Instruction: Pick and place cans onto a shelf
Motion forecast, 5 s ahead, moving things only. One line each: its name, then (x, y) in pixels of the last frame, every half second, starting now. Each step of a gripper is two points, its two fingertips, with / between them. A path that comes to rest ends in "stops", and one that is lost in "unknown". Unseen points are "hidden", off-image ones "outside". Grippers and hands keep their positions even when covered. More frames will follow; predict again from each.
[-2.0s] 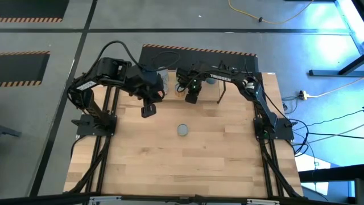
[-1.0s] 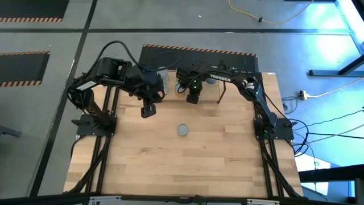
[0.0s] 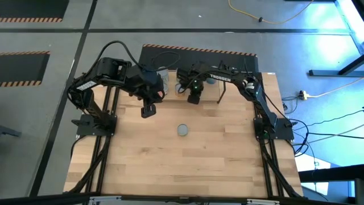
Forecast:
short yellow can: (183, 130) (183, 130) (183, 130) (183, 130) (183, 130) (183, 130) (183, 130) (183, 130) (182, 130) (182, 129) (188, 117)
robot's left gripper: (161, 100)/(162, 102) (161, 100)/(162, 102) (162, 109)/(162, 111) (167, 128)/(167, 130) (172, 130)/(172, 130) (178, 121)/(178, 123) (180, 126)/(180, 128) (183, 122)/(183, 124) (183, 122)/(183, 124) (183, 124)/(183, 125) (183, 125)/(183, 125)
robot's right gripper: (196, 96)/(196, 94) (195, 88)/(196, 86) (217, 84)/(218, 82) (240, 82)/(240, 79) (245, 81)/(245, 79) stops

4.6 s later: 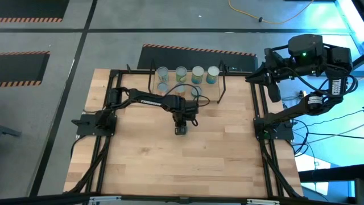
short yellow can: (182, 129) (190, 114) (198, 98) (205, 85) (208, 84) (209, 87) (209, 87) (209, 89) (208, 90) (208, 92) (209, 95)
robot's left gripper: (183, 124)/(183, 125) (185, 124)/(185, 124) (196, 99)/(196, 99) (201, 78)/(201, 78) (206, 81)/(206, 81) (207, 81)/(207, 81) (206, 84)/(206, 84) (206, 85)/(206, 85) (206, 86)/(206, 86) (206, 86)/(207, 86) (208, 90)/(209, 90)

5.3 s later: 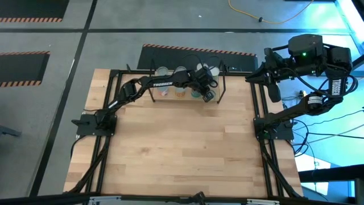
robot's left gripper: (209, 89)/(209, 90) (210, 89)/(210, 89) (209, 88)/(210, 90) (215, 80)/(215, 82) (195, 70)/(195, 70) (178, 61)/(178, 61) (173, 59)/(173, 59) stops
robot's right gripper: (245, 81)/(245, 79) (245, 81)/(245, 79) (245, 81)/(245, 79) (245, 81)/(245, 79) (236, 86)/(236, 86) (215, 103)/(215, 103) (207, 110)/(207, 110) (206, 109)/(206, 109) (206, 106)/(206, 106) (208, 99)/(208, 99) (205, 98)/(205, 98)

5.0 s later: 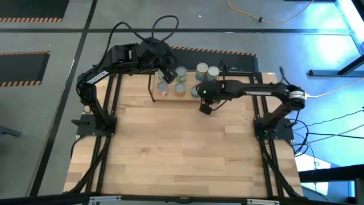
robot's left gripper: (173, 59)/(173, 59) (167, 61)/(167, 61) (165, 62)/(165, 62) (162, 58)/(162, 58) stops
robot's right gripper: (205, 98)/(205, 98) (199, 74)/(200, 73) (200, 67)/(201, 65) (198, 70)/(200, 68) (197, 69)/(199, 67) (198, 71)/(200, 69) (199, 72)/(200, 70) (199, 74)/(200, 72) (199, 73)/(199, 73) (199, 73)/(199, 73) (197, 75)/(197, 75)

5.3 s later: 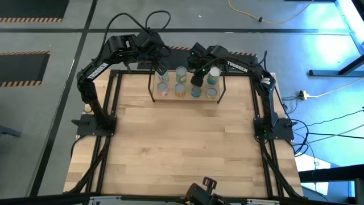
robot's right gripper: (196, 77)/(196, 77) (195, 77)/(195, 77) (196, 74)/(196, 74) (195, 75)/(195, 75) (195, 77)/(195, 76) (195, 77)/(195, 77) (195, 78)/(195, 78) (194, 78)/(194, 77) (194, 78)/(194, 77) (194, 77)/(194, 76) (200, 68)/(200, 66)

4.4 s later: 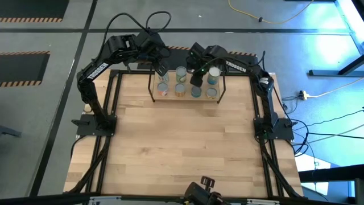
robot's left gripper: (162, 57)/(162, 57) (162, 57)/(162, 57) (161, 59)/(161, 59) (135, 63)/(135, 63) (99, 67)/(99, 67) (76, 78)/(76, 78) (70, 89)/(70, 89) (72, 96)/(72, 96) (91, 95)/(91, 95) (112, 97)/(112, 97) (131, 101)/(131, 101)
robot's right gripper: (194, 78)/(195, 77) (199, 70)/(200, 68) (209, 60)/(210, 59) (238, 55)/(239, 53) (272, 59)/(273, 58) (284, 78)/(284, 78) (293, 90)/(293, 90) (295, 97)/(295, 96) (271, 93)/(271, 93) (249, 92)/(249, 91) (234, 95)/(234, 95)

